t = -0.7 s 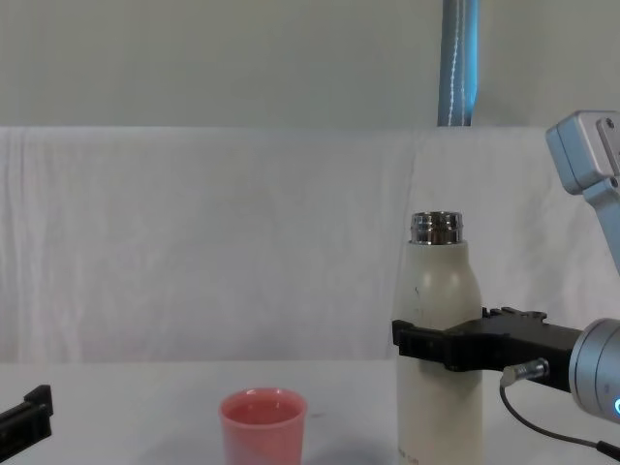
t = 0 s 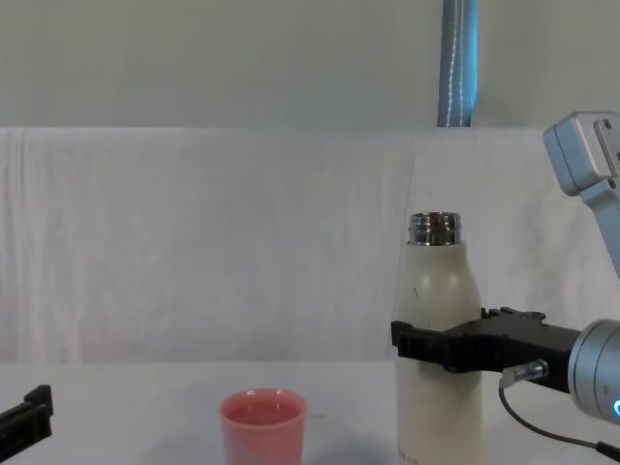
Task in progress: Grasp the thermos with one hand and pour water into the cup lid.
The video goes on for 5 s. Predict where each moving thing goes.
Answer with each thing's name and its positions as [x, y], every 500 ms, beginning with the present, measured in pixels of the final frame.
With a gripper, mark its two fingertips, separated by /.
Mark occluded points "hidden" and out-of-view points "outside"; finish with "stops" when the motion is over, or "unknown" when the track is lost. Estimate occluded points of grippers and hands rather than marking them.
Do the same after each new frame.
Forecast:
robot's right gripper: [395, 324]/[462, 312] [393, 325]/[464, 312] [393, 325]/[464, 312] [394, 335]/[465, 322] [409, 352]/[481, 338] [419, 360]/[492, 346] [443, 383]/[517, 366] [489, 396]/[568, 383] [499, 369]/[584, 359] [482, 388]/[567, 371] [492, 390]/[580, 376]

